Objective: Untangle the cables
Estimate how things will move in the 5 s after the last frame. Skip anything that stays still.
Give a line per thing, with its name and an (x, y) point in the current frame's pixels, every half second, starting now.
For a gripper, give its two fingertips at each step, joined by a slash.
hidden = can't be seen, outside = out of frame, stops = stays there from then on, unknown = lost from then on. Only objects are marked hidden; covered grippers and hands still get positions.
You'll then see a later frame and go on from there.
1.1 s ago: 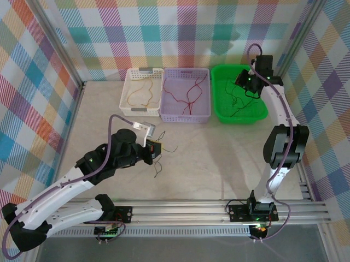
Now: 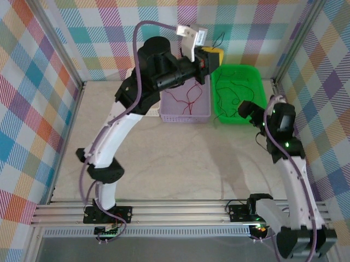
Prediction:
thin black cable: (219, 81) (224, 82) (227, 80) (227, 93) (227, 99) (226, 103) stops
robot's left gripper: (221, 52)/(221, 52) (237, 51)/(237, 51) (240, 44)/(240, 44) (240, 61)/(240, 61) (240, 64)/(240, 64) (238, 87)/(241, 88) (234, 92)/(250, 97) (226, 91)/(244, 93) (219, 104)/(236, 103) (207, 111)/(225, 111) (160, 118)/(181, 120)
robot's right gripper: (244, 104)/(261, 113) (258, 121)/(277, 129) (254, 128)/(273, 134) (253, 133)/(273, 138) (252, 133)/(271, 138) (251, 134)/(269, 138) (249, 135)/(267, 139) (248, 136)/(266, 140) (242, 132)/(259, 139) (238, 133)/(253, 140) (236, 130)/(253, 138)

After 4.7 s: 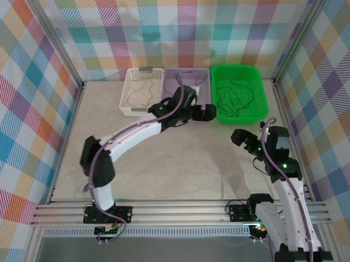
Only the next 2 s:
robot's left gripper: (195, 110)/(214, 111) (132, 122)/(155, 121) (98, 136)/(119, 129) (103, 138)/(122, 134) (109, 131)/(128, 128)
robot's right gripper: (234, 133)/(250, 141) (242, 128)/(260, 135) (239, 130)/(257, 134) (235, 125)/(253, 127) (234, 125)/(253, 127)

